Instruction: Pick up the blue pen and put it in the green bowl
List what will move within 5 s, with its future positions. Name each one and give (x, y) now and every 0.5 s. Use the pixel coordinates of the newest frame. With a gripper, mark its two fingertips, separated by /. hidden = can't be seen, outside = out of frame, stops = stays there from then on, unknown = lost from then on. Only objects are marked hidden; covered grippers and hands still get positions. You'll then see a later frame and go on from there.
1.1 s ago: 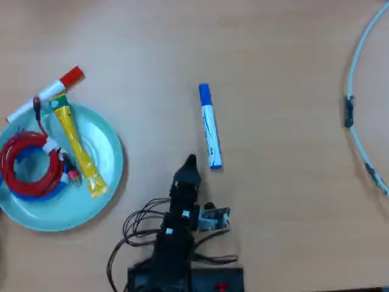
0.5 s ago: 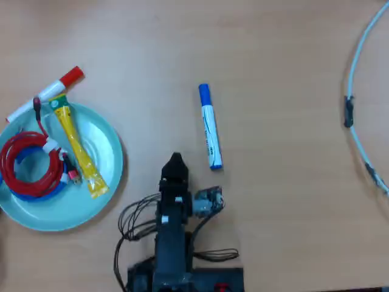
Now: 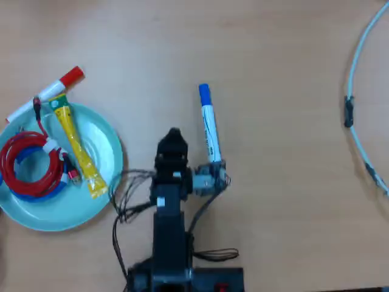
blue-capped white marker pen: (210, 127) (210, 127) (210, 127) (210, 127) (210, 127) (210, 127) (208, 125) (200, 129) (181, 127) (139, 131) (85, 147)
gripper: (170, 126)/(167, 151) (191, 111)/(174, 132) (204, 113)/(184, 128) (221, 117)/(199, 128) (223, 127)/(200, 133) (221, 129)/(198, 134) (202, 132)/(199, 133) (201, 137)/(198, 138) (187, 127)/(185, 129) (141, 116)/(141, 119) (75, 128)/(78, 130)

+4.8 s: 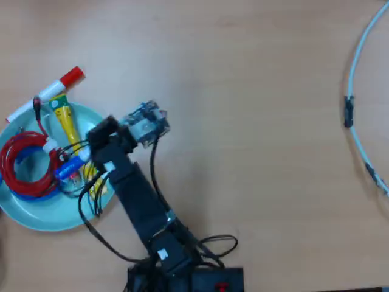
blue-capped white marker pen: (101, 144) (61, 150) (64, 156) (67, 161) (73, 165) (83, 166) (92, 168) stops
gripper: (99, 123)/(101, 126) (50, 131)/(53, 133) (50, 146)/(53, 148) (54, 149)/(57, 150) (55, 150)/(59, 152) (38, 144)/(73, 164) (53, 146)/(78, 161) (111, 132)/(119, 143) (169, 172)/(169, 172) (178, 178)/(178, 178) (182, 179)/(182, 179)

